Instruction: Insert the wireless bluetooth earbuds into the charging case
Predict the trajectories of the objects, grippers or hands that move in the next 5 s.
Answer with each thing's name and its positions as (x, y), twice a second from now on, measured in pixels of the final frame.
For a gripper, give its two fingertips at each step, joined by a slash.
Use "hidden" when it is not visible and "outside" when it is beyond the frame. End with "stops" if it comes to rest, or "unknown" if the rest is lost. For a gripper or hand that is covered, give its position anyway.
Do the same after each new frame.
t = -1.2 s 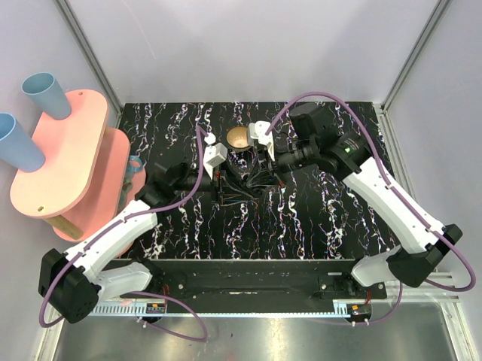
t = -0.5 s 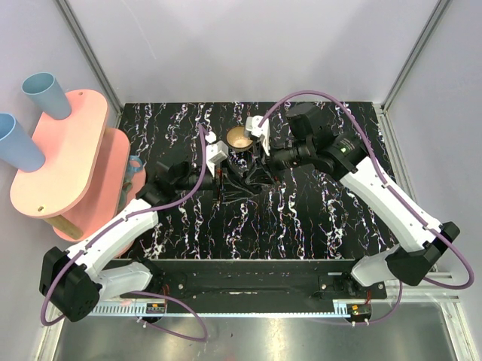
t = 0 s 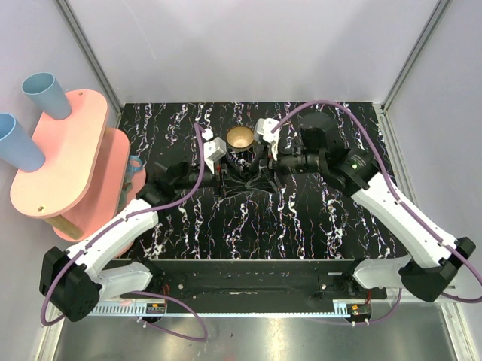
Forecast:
black charging case: (253, 180) (250, 175) (245, 170) (243, 169) (241, 168) (237, 163) (233, 161) (232, 163) (231, 167) (243, 176) (251, 187)
robot's left gripper: (254, 180)/(255, 186) (252, 175)/(253, 182) (248, 171)/(250, 178) (248, 172)/(251, 179) (247, 173)/(249, 179) (239, 165)/(242, 170) (237, 167)/(241, 171) (226, 169)/(230, 170) (231, 170)/(235, 171) (246, 182)/(249, 181) (253, 187)/(255, 185)
robot's right gripper: (247, 185)/(250, 168) (257, 162)/(270, 143) (251, 149)/(268, 144) (244, 150)/(260, 145) (237, 156)/(252, 149) (251, 143)/(269, 136) (244, 157)/(262, 153) (270, 153)/(293, 153) (271, 152)/(292, 155) (271, 155)/(290, 159) (269, 157)/(289, 162)

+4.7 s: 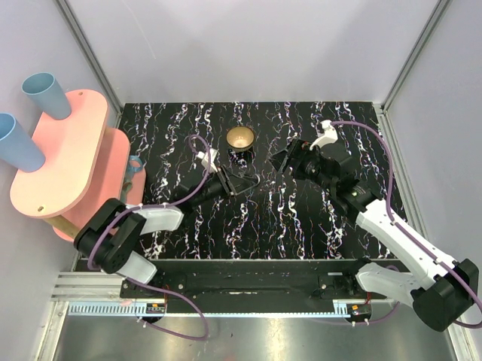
black charging case: (249, 180) (252, 190) (252, 197) stops
robot's left gripper: (251, 184)/(254, 183) (255, 189)/(257, 187) (255, 200)/(257, 197) (256, 200)/(258, 196) (255, 203)/(259, 197) (255, 206)/(259, 199) (252, 206)/(260, 195) (239, 192)/(255, 187) (220, 170)/(242, 170) (186, 155)/(213, 153) (158, 154)/(188, 153)
robot's right gripper: (270, 157)/(289, 161) (270, 158)/(289, 162) (270, 159)/(289, 164) (270, 159)/(289, 164) (270, 160)/(289, 165) (270, 160)/(289, 164) (270, 161)/(289, 166) (270, 161)/(289, 165) (293, 158)/(318, 162) (307, 148)/(332, 154) (288, 147)/(303, 149)

